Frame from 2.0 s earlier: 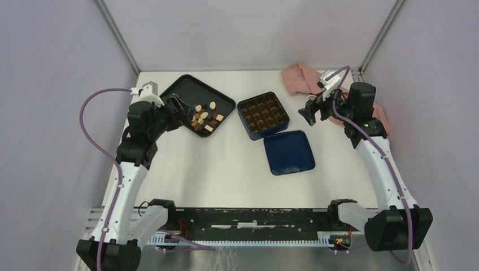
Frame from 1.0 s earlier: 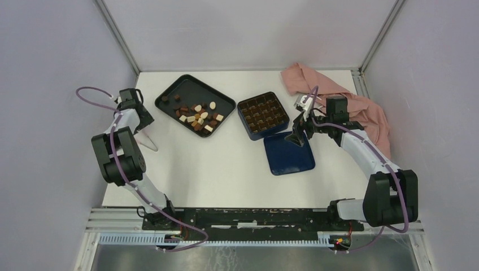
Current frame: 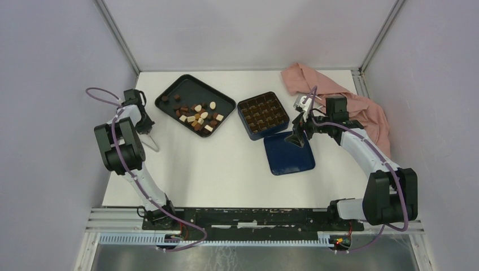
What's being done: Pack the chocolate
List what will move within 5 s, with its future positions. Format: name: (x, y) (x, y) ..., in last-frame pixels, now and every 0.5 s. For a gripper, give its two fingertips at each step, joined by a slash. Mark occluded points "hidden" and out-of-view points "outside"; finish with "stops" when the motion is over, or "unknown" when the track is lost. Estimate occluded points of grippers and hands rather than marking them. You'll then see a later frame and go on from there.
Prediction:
pink-tipped tongs: (147, 140) (195, 134) (243, 127) (262, 134) (271, 141) (275, 144) (274, 145) (274, 144) (276, 143) stops
robot's left gripper: (148, 132)/(148, 132) (203, 109)/(203, 109) (247, 124)/(247, 124) (266, 135)/(266, 135) (276, 145)/(276, 145) (280, 152)/(280, 152) (279, 154)/(279, 154) (265, 138)/(268, 159) (259, 156)/(264, 171) (273, 149)/(277, 162) (281, 152)/(283, 163)
robot's right gripper: (285, 139)/(292, 123) (275, 144)/(280, 128) (271, 140)/(273, 125) (269, 141)/(269, 129) (267, 142)/(265, 133) (265, 139)/(265, 139) (264, 141)/(264, 141) (265, 139)/(265, 139) (268, 138)/(268, 138) stops

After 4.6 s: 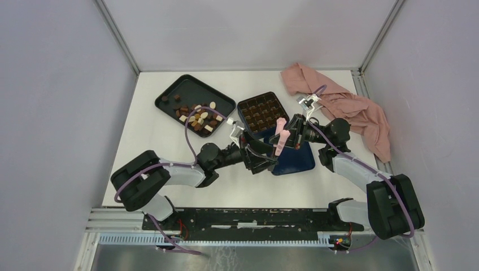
pink-tipped tongs: (278, 143) (278, 142) (278, 141) (278, 142) (278, 142) (278, 142) (278, 143) (278, 144) (276, 144) (266, 139) (249, 127)
robot's left gripper: (275, 148)/(278, 161) (282, 155)/(285, 164) (283, 151)/(285, 160) (283, 149)/(285, 158) (283, 151)/(285, 161) (283, 152)/(284, 159) (283, 151)/(285, 159) (283, 152)/(285, 158) (279, 153)/(279, 157) (270, 149)/(271, 152) (258, 138)/(259, 140)
robot's right gripper: (269, 139)/(269, 139) (269, 138)/(269, 138) (268, 138)/(268, 138) (268, 138)/(268, 138) (268, 138)/(268, 138) (268, 138)/(268, 138) (268, 138)/(268, 138) (267, 139)/(267, 139) (270, 142)/(269, 134) (272, 139)/(273, 126) (276, 137)/(280, 122)

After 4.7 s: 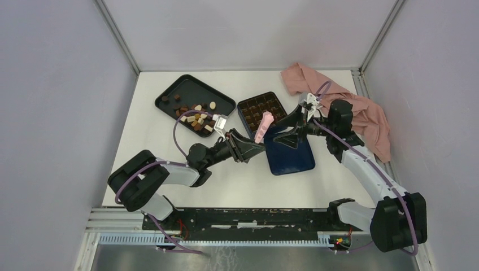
pink-tipped tongs: (260, 135) (241, 120) (224, 108) (218, 107) (212, 105) (209, 105) (209, 106) (208, 106) (208, 105) (207, 104) (212, 106)
robot's left gripper: (265, 144)/(265, 147) (250, 128)/(253, 128) (222, 120)/(228, 118) (205, 121)/(213, 120) (204, 112)/(211, 112) (204, 116)/(211, 116) (204, 116)/(211, 116) (205, 118)/(211, 118) (205, 117)/(210, 117) (204, 116)/(209, 116) (209, 117)/(214, 117)

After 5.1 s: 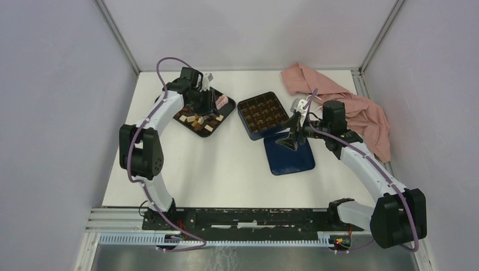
pink-tipped tongs: (214, 106) (227, 106) (237, 106) (237, 107) (237, 108) (237, 108) (237, 108) (238, 108) (216, 106) (201, 108) (199, 105)
white oval chocolate: (223, 99) (235, 98) (245, 98) (244, 100) (244, 101) (244, 102) (245, 109) stops
robot's left gripper: (215, 116)/(219, 116) (232, 112)/(237, 112) (234, 115)/(239, 116) (234, 118)/(239, 118) (234, 117)/(239, 118) (234, 117)/(239, 117) (233, 117)/(239, 118) (234, 117)/(240, 118) (216, 115)/(221, 114) (198, 118)/(203, 117) (197, 114)/(202, 113)

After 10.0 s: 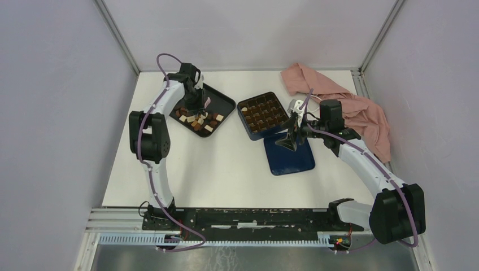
pink-tipped tongs: (201, 106) (213, 105) (232, 105) (244, 107) (246, 107) (247, 107) (243, 106) (237, 106) (230, 105) (219, 109) (210, 115)
brown chocolate: (208, 100) (221, 97) (241, 96) (253, 97) (254, 99) (254, 100) (254, 101) (253, 103) stops
robot's left gripper: (201, 115)/(205, 115) (211, 115)/(215, 114) (233, 117)/(238, 117) (243, 113)/(248, 114) (242, 115)/(247, 116) (243, 115)/(248, 116) (243, 117)/(249, 118) (244, 116)/(250, 117) (242, 115)/(247, 116) (215, 122)/(220, 124) (209, 125)/(214, 126)
robot's right gripper: (275, 142)/(280, 126) (276, 142)/(280, 126) (276, 141)/(281, 126) (276, 141)/(281, 126) (276, 141)/(281, 126) (276, 142)/(281, 126) (276, 142)/(281, 126) (276, 142)/(281, 126) (278, 139)/(284, 123) (298, 134)/(305, 124) (308, 142)/(315, 135)

